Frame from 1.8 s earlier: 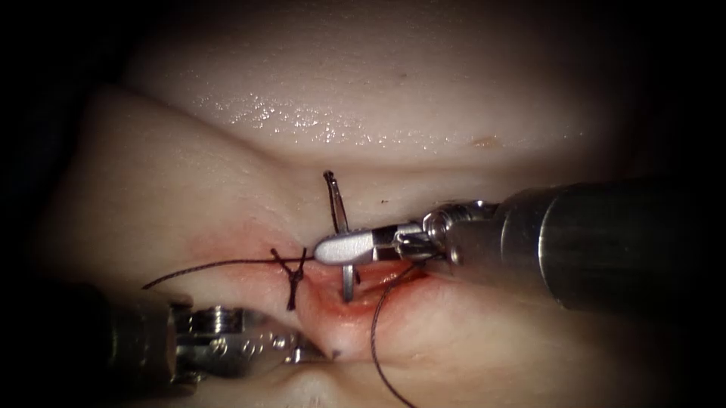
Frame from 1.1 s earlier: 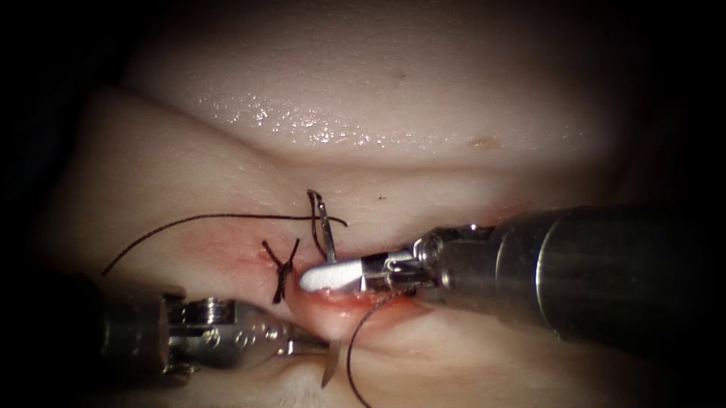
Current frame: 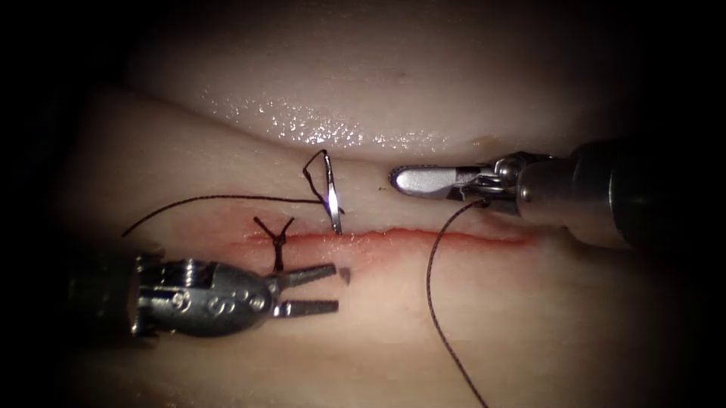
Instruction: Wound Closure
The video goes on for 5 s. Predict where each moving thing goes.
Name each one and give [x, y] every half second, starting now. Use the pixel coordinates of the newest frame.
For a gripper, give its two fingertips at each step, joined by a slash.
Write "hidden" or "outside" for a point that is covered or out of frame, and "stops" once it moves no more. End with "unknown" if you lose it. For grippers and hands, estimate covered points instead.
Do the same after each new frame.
curved suture needle: [337, 219] [337, 219] [351, 226] [354, 291] [338, 319] [310, 322] [287, 318] [281, 286] [276, 255] [253, 240] [204, 251]
dark suture thread: [312, 232] [315, 235] [318, 232] [319, 250] [321, 257] [323, 256] [324, 255] [324, 257] [324, 259] [317, 263] [301, 269]
left gripper: [335, 269]/[338, 307] [353, 255]/[356, 303] [365, 269]/[369, 290] [365, 311]/[364, 333] [347, 331]/[342, 356] [315, 337]/[309, 365] [288, 337]/[280, 369] [274, 318]/[270, 354] [260, 299]/[260, 339] [229, 296]/[231, 337] [171, 318]/[174, 356]
right gripper: [389, 177]/[397, 181] [405, 188]/[415, 196] [466, 180]/[473, 214] [464, 149]/[462, 202] [430, 160]/[425, 223] [375, 199]/[371, 266] [331, 233]/[328, 301] [329, 246]/[328, 307] [328, 259]/[328, 312] [325, 284]/[326, 327] [322, 327]/[323, 356]

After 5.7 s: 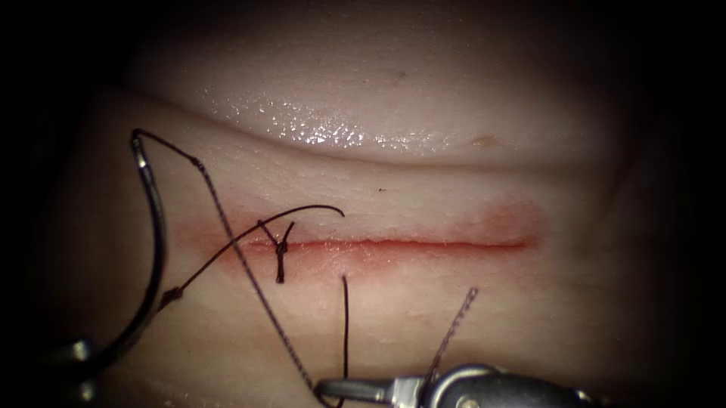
curved suture needle: [136, 266] [65, 235] [20, 198] hidden [70, 176] [66, 179] [57, 178] hidden hidden hidden hidden
dark suture thread: [278, 278] [275, 276] [274, 265] [262, 261] [242, 263] [260, 264] [280, 257] [284, 248] [286, 239] [288, 230] [298, 229]
left gripper: [90, 348]/[93, 383] [30, 308]/[34, 337] [14, 252]/[17, 274] outside [13, 258]/[22, 280] [10, 258]/[19, 281] [2, 253]/[9, 275] outside outside outside outside
right gripper: [316, 386]/[318, 397] [343, 281]/[343, 364] [330, 250]/[326, 307] [312, 332]/[313, 339] [313, 406]/[316, 406] [338, 350]/[343, 387] [369, 262]/[374, 352] [382, 266]/[385, 346] [367, 309]/[369, 362] [352, 352]/[353, 377] [341, 377]/[344, 392]

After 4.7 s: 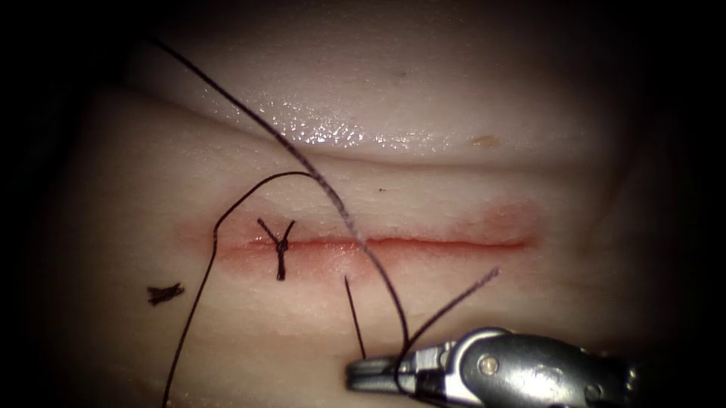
dark suture thread: [289, 227] [303, 230] [322, 235] [352, 239] [388, 240] [414, 261] [364, 298] [468, 258] [468, 244] [459, 169] [411, 127]
right gripper: [346, 369]/[347, 383] [338, 382]/[341, 399] [354, 323]/[354, 369] [368, 237]/[364, 303] [328, 267]/[328, 280] [408, 406]/[411, 406] outside [390, 263]/[393, 348] [346, 250]/[345, 320] [352, 340]/[353, 374] [356, 393]/[357, 406]

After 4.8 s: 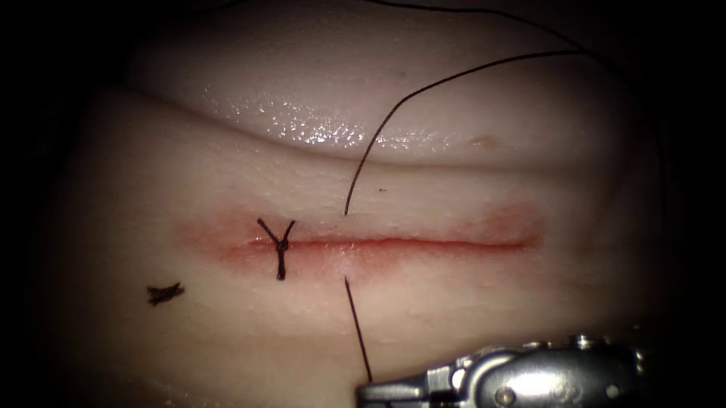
curved suture needle: hidden hidden hidden hidden hidden [85, 113] [92, 116] [98, 121] [102, 126] [107, 132] [123, 126]
dark suture thread: [454, 125] [346, 130] [397, 142] [414, 136] [401, 137] [388, 138] [400, 145] [414, 153] [409, 144] [404, 135] [409, 139]
left gripper: outside outside outside outside outside [39, 168]/[51, 197] [47, 169]/[59, 198] [54, 175]/[67, 204] [60, 181]/[72, 211] [65, 188]/[77, 218] [83, 179]/[97, 213]
right gripper: [356, 393]/[357, 406] outside [380, 255]/[388, 341] [324, 223]/[326, 297] outside outside outside [343, 261]/[348, 340] [350, 313]/[354, 364] [358, 366]/[360, 387] outside

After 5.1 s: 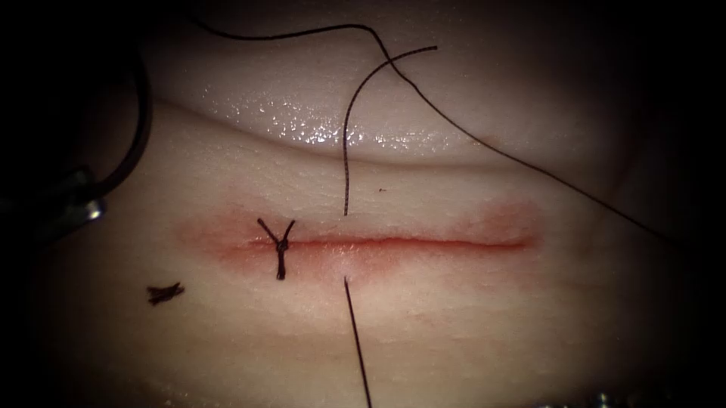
curved suture needle: [127, 122] [183, 77] [205, 76] [227, 75] [250, 74] stops
dark suture thread: [408, 139] [431, 172] [433, 183] [435, 193] [437, 204] [446, 207] [450, 207] [451, 207] [451, 205] [451, 202] [451, 184]
left gripper: [87, 175]/[102, 210] [149, 118]/[160, 152] [180, 112]/[190, 145] [211, 106]/[220, 139] [243, 100]/[251, 133] [180, 89]/[196, 148] [218, 163]/[225, 218] [349, 266]/[349, 406] [378, 279]/[377, 406] [346, 277]/[353, 406] [303, 293]/[310, 406]
right gripper: outside outside outside outside [450, 288]/[451, 374] [463, 225]/[451, 307] [453, 172]/[421, 240] [468, 170]/[437, 234] [444, 158]/[413, 218] [413, 165]/[399, 194] [402, 138]/[399, 148]

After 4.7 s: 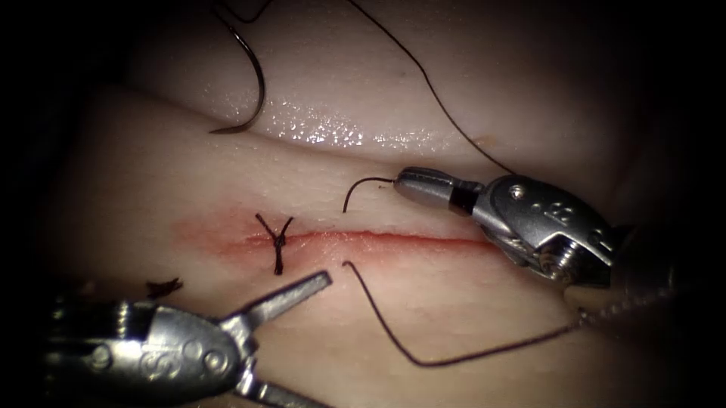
dark suture thread: [451, 201] [451, 177] [450, 170] [451, 180] [451, 184] [451, 187] [444, 199] [441, 211] [436, 194] [432, 185] [426, 159]
left gripper: [329, 277]/[338, 406] [297, 298]/[302, 406] [324, 292]/[329, 406] [407, 260]/[426, 404] [463, 243]/[487, 374] [467, 262]/[475, 303] [345, 266]/[348, 290] [322, 310]/[322, 331] [336, 299]/[337, 319] [334, 289]/[342, 340] [335, 223]/[370, 400]
right gripper: [398, 173]/[395, 182] [405, 119]/[396, 139] [428, 98]/[400, 156] [499, 130]/[472, 189] [476, 142]/[449, 202] [465, 157]/[437, 217] [428, 234]/[413, 310] [325, 235]/[316, 324] [273, 194]/[261, 274] [255, 227]/[255, 244] [275, 219]/[275, 236]

